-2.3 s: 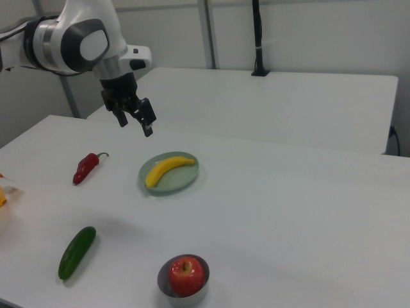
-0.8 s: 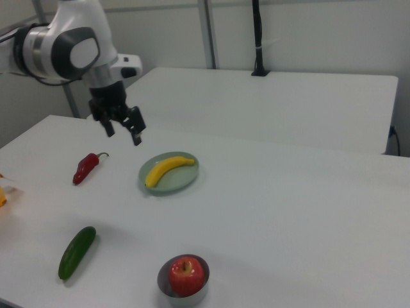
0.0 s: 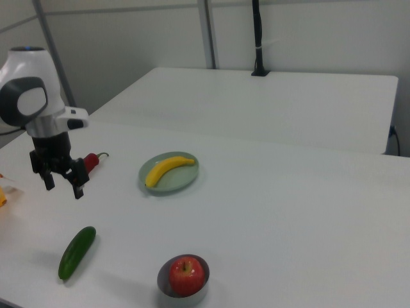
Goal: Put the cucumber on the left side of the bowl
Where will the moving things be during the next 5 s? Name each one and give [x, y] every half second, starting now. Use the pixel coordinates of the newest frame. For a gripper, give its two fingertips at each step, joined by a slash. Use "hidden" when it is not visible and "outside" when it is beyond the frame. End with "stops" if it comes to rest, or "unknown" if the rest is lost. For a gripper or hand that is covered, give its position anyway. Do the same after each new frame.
green cucumber: [77, 252] [77, 252] [77, 252] [77, 252] [74, 253] [71, 253] [70, 251] [77, 246] [90, 239] [101, 240] [111, 245]
gripper: [79, 197]/[53, 189] [77, 225]/[51, 217] [84, 236]/[58, 229] [89, 239]/[64, 231] [90, 244]/[65, 236] [86, 249]/[73, 246] [86, 248]/[73, 245] [90, 240]/[77, 237] [110, 231]/[97, 227] [115, 231]/[102, 227] [131, 238]/[118, 234]

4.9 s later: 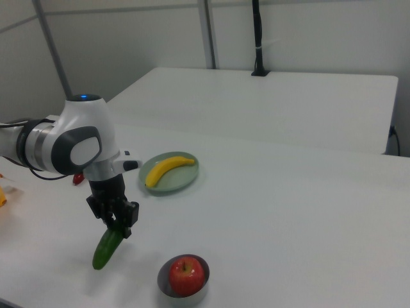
green cucumber: [110, 243] [117, 251] [125, 259] [130, 262] [135, 265] [140, 268] [145, 271] stops
gripper: [128, 236]/[114, 232] [141, 247]/[127, 243] [142, 252]/[129, 248] [148, 256]/[135, 250] [156, 259]/[134, 250] [161, 255]/[135, 244] [167, 239]/[140, 229] [155, 185]/[130, 175] [117, 145]/[92, 138] [111, 145]/[87, 137] [111, 145]/[88, 136]

